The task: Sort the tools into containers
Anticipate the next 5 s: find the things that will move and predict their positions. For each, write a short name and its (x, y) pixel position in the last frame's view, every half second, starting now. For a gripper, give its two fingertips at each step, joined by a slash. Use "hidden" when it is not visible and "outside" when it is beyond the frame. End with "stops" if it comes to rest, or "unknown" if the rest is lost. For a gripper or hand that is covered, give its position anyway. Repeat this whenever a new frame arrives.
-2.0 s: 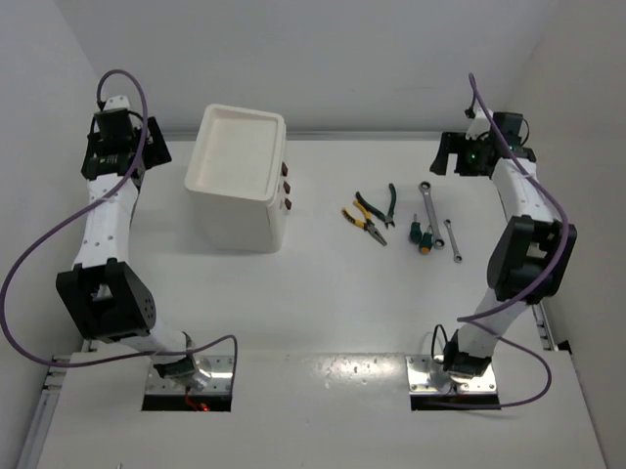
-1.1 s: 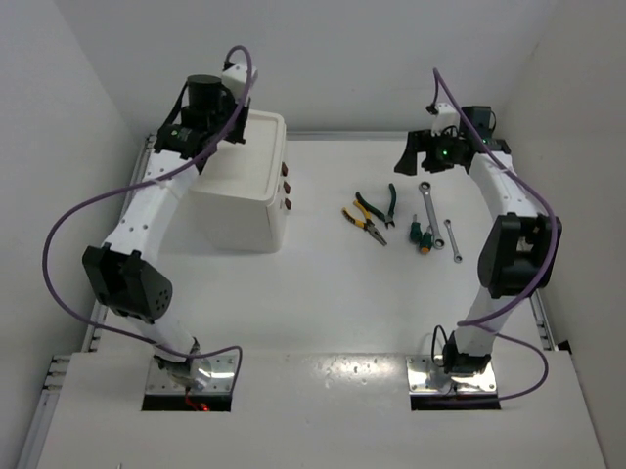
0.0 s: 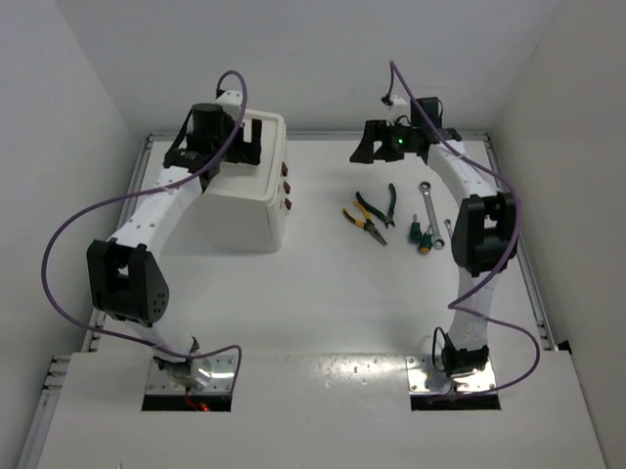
white top drawer: (246, 165) (246, 165) (246, 165) (246, 165) (246, 165) (251, 166) (274, 167) (294, 168) stops
right gripper: (350, 161)/(374, 159) (310, 173)/(320, 168) (300, 180)/(301, 165) (288, 178)/(287, 160) (282, 174)/(283, 163) (287, 172)/(287, 166) (312, 171)/(312, 166) (336, 172)/(336, 164) (354, 176)/(364, 163) (380, 175)/(394, 175) (388, 186)/(400, 183)

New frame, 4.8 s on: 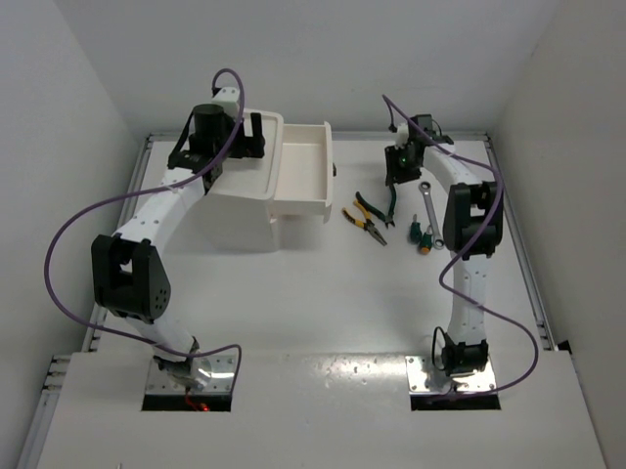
green-handled cutters: (381, 207) (382, 207) (385, 205) (394, 130) (344, 120) (302, 134) (298, 159) (303, 169) (309, 175) (302, 182) (299, 185)
right gripper: (386, 185)/(399, 182) (390, 189)/(403, 187) (393, 190)/(398, 189) (412, 114)/(415, 109) (361, 109)/(365, 104) (316, 125)/(320, 119) (311, 146)/(315, 145) (315, 156)/(320, 155) (320, 162)/(325, 161) (298, 166)/(315, 162) (337, 133)/(351, 132)

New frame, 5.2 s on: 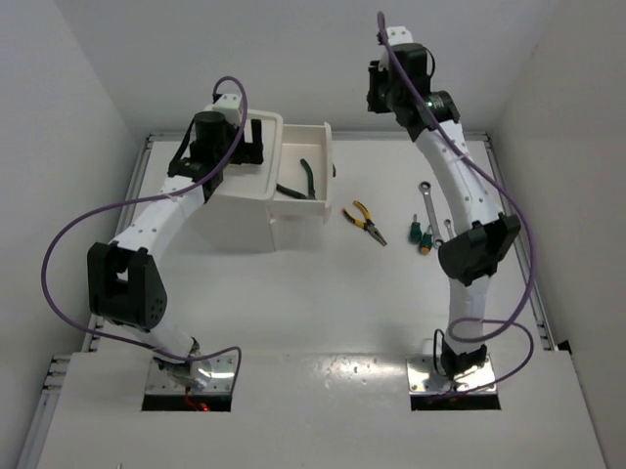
white top drawer: (294, 168) (292, 169) (280, 169) (266, 168) (263, 168) (263, 168) (260, 168) (252, 167) (243, 165) stops
green-handled cutters: (299, 185) (298, 185) (288, 186) (275, 186) (272, 186) (272, 186) (272, 186) hidden hidden hidden hidden
right gripper: (369, 110)/(379, 112) (332, 187)/(356, 183) (319, 183)/(342, 183) (292, 183)/(312, 184) (284, 182)/(303, 182) (303, 142)/(320, 141) (312, 157)/(329, 157) (294, 170)/(306, 173) (285, 176)/(297, 179) (298, 187)/(306, 183) (307, 192)/(311, 181)

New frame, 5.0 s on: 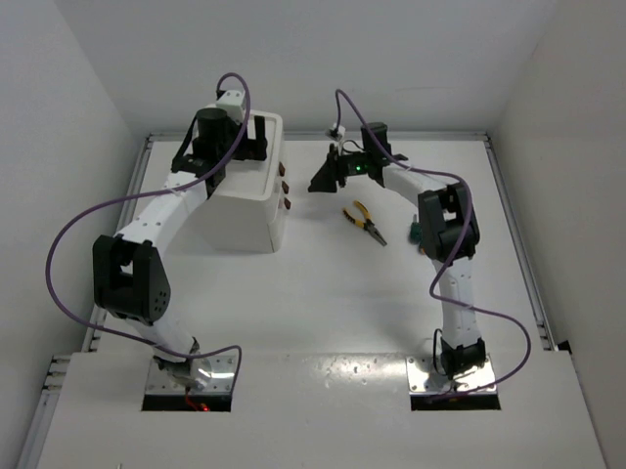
white middle drawer: (250, 185) (250, 185) (250, 185) (253, 186) (262, 187) (279, 188) (292, 190) stops
yellow-handled pliers: (365, 222) (365, 222) (365, 222) (365, 222) (365, 222) (365, 222) (365, 222) (365, 222) (365, 222) (365, 222) (367, 194)
right gripper: (308, 191)/(312, 181) (290, 194)/(291, 180) (283, 195)/(282, 183) (287, 192)/(286, 185) (298, 190)/(297, 184) (316, 190)/(315, 184) (328, 193)/(330, 183) (339, 196)/(349, 181) (363, 193)/(379, 193) (360, 214)/(370, 209) (368, 185)/(372, 181)

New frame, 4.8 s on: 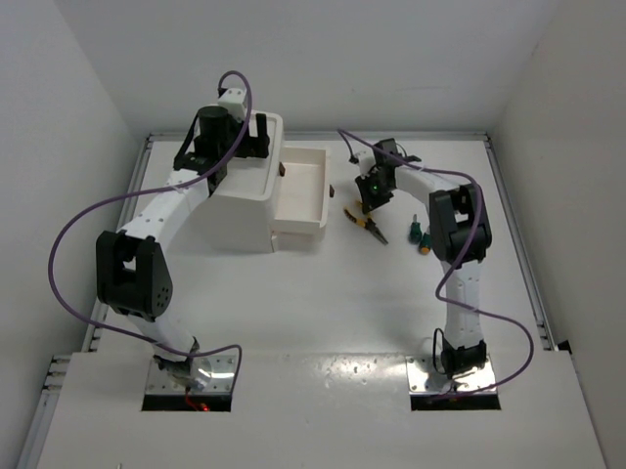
white middle drawer: (294, 191) (294, 191) (294, 191) (294, 191) (294, 191) (294, 191) (294, 191) (290, 190) (283, 187) (280, 184) (261, 182)
yellow-handled pliers: (366, 222) (369, 160) (347, 119) (319, 155) (301, 185) (302, 185) (302, 185) (298, 185) (290, 182) (287, 179) hidden
right gripper: (364, 213)/(369, 209) (372, 150)/(376, 146) (353, 111)/(355, 107) (322, 134)/(334, 140) (304, 153)/(320, 166) (336, 145)/(353, 151) (337, 171)/(354, 174) (324, 189)/(340, 193) (318, 183)/(333, 186) (316, 172)/(332, 175) (296, 172)/(312, 175)

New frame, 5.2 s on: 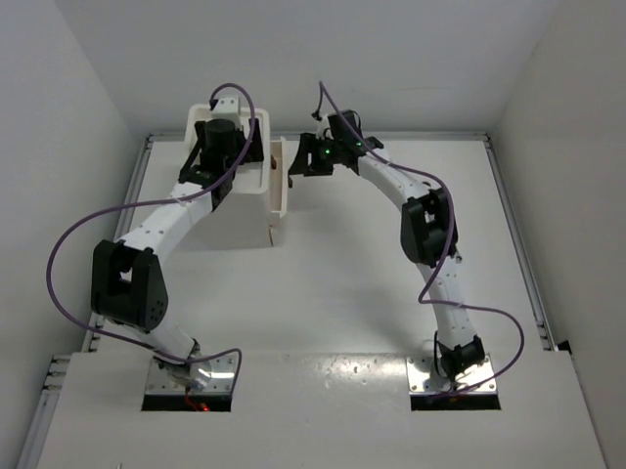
white middle drawer: (253, 182) (241, 181) stops
white bottom drawer: (248, 198) (247, 198) (246, 198) (246, 198) (246, 198) (246, 198) (246, 198) (257, 199) (280, 201) (289, 201) (289, 201)
right gripper: (289, 174)/(304, 176) (270, 185)/(279, 188) (294, 180)/(300, 176) (311, 179)/(315, 170) (297, 201)/(298, 187) (280, 207)/(279, 193) (277, 204)/(277, 195) (287, 201)/(287, 196) (311, 199)/(311, 194) (328, 199)/(330, 194) (371, 191)/(381, 193)

